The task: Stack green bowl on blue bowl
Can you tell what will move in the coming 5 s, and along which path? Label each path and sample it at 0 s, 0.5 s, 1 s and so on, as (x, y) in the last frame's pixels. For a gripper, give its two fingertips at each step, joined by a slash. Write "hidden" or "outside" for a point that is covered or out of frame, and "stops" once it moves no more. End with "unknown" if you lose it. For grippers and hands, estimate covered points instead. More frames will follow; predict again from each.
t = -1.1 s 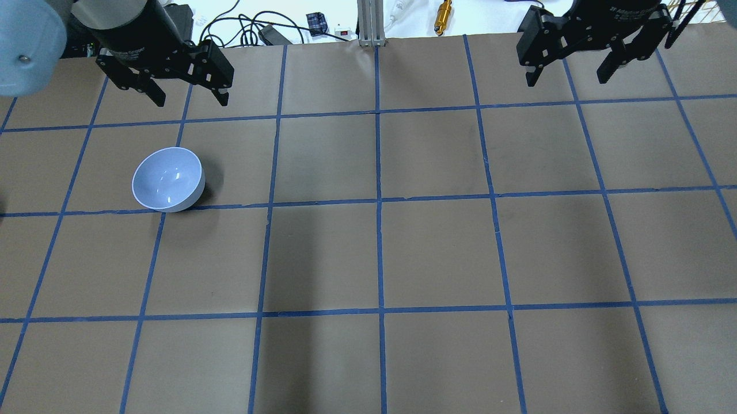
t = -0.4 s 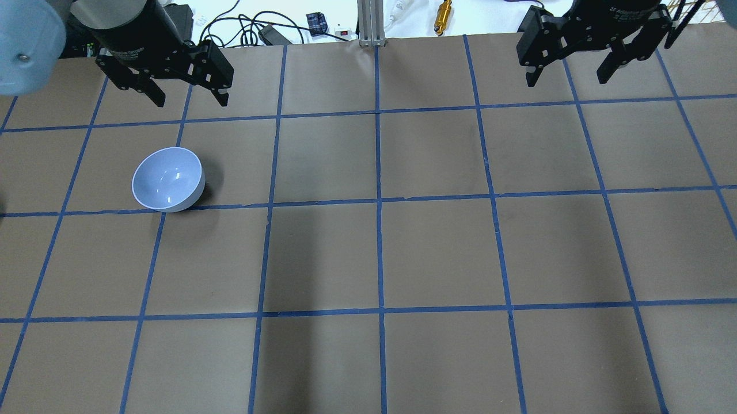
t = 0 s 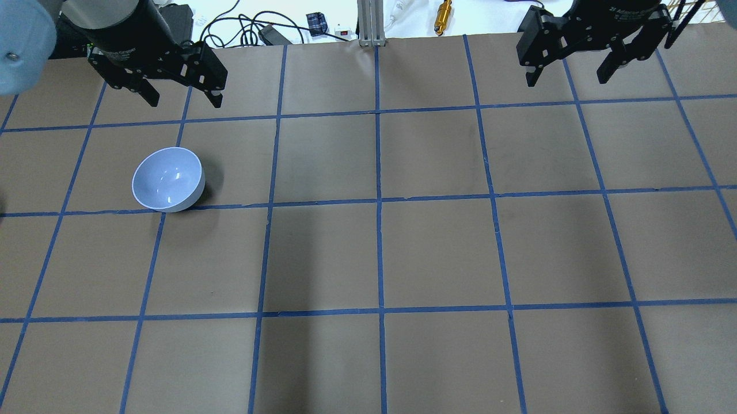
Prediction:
robot's left gripper: (159, 103)/(217, 103) (75, 116)/(129, 123) outside outside outside outside outside outside outside outside outside

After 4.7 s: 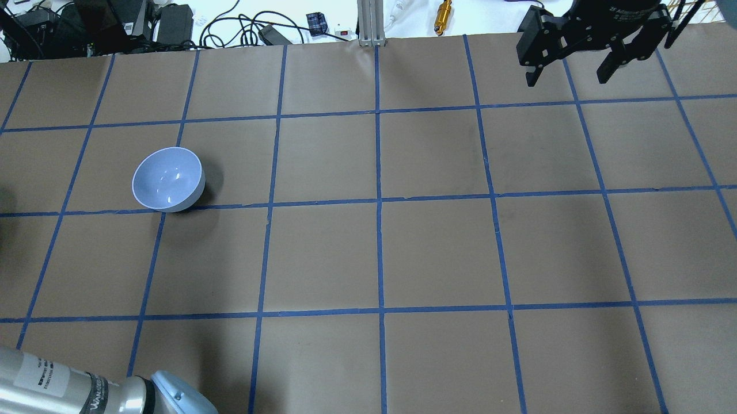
green bowl: hidden hidden (97, 136) (155, 142) (165, 152) (165, 160) (164, 168) (163, 175) stops
robot's left gripper: outside outside (61, 163)/(61, 165) (145, 175)/(145, 177) (157, 184)/(157, 186) (147, 197)/(147, 200) (151, 196)/(150, 199) (154, 190)/(153, 198) (135, 152)/(138, 181) (99, 123)/(119, 148) (151, 122)/(199, 135)

